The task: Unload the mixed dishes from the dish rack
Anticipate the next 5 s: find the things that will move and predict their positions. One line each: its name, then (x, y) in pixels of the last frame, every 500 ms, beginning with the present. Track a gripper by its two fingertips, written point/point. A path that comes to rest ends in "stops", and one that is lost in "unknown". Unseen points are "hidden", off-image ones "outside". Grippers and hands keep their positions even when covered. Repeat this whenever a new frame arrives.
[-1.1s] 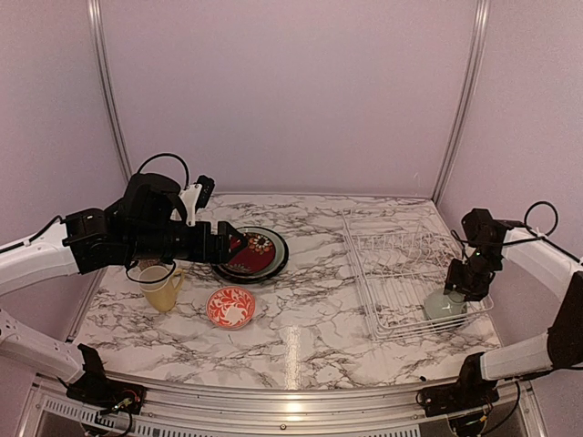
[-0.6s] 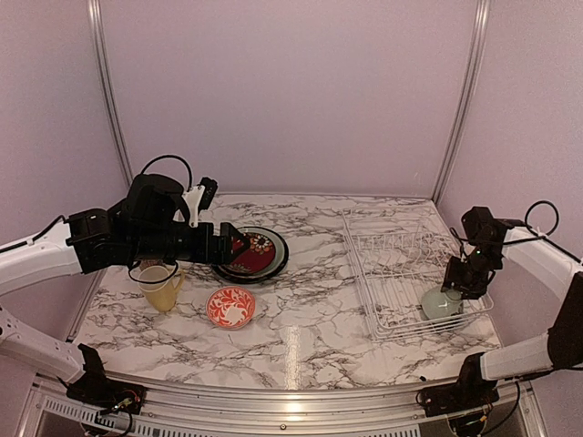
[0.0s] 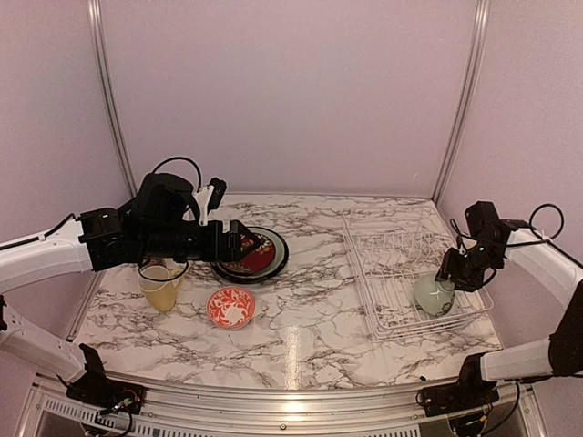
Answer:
pale green bowl: (435, 295) (424, 276) (417, 261) (406, 253) (396, 249) (372, 252) (308, 259) (245, 271) (225, 281) (228, 292) (228, 298)
robot's left gripper: (228, 244)/(259, 243) (269, 246)/(294, 237) (368, 240)/(385, 226) (382, 246)/(396, 229) (396, 236)/(398, 230) (382, 243)/(384, 241) (334, 261)/(337, 261) (266, 267)/(270, 269) (250, 289)/(253, 290) (250, 298)/(253, 300) (246, 307)/(250, 308)
robot's right gripper: (436, 278)/(452, 286) (430, 262)/(444, 271) (427, 249)/(439, 258) (416, 242)/(426, 251) (409, 232)/(416, 242) (405, 214)/(420, 228) (416, 193)/(439, 202) (414, 193)/(438, 202) (419, 193)/(444, 200) stops

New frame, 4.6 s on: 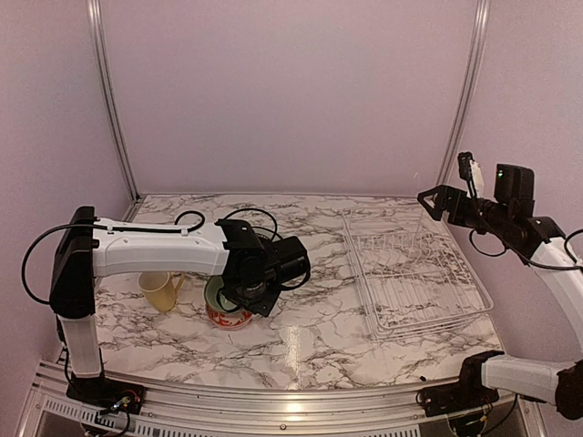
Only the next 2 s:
robot's left gripper: (250, 301)/(253, 302) (244, 307)/(250, 310) (237, 291)/(260, 301) (207, 196)/(247, 198) (111, 161)/(148, 147)
robot's right gripper: (418, 197)/(443, 203) (418, 197)/(443, 203) (418, 197)/(443, 203) (430, 185)/(455, 190) (458, 165)/(486, 171)

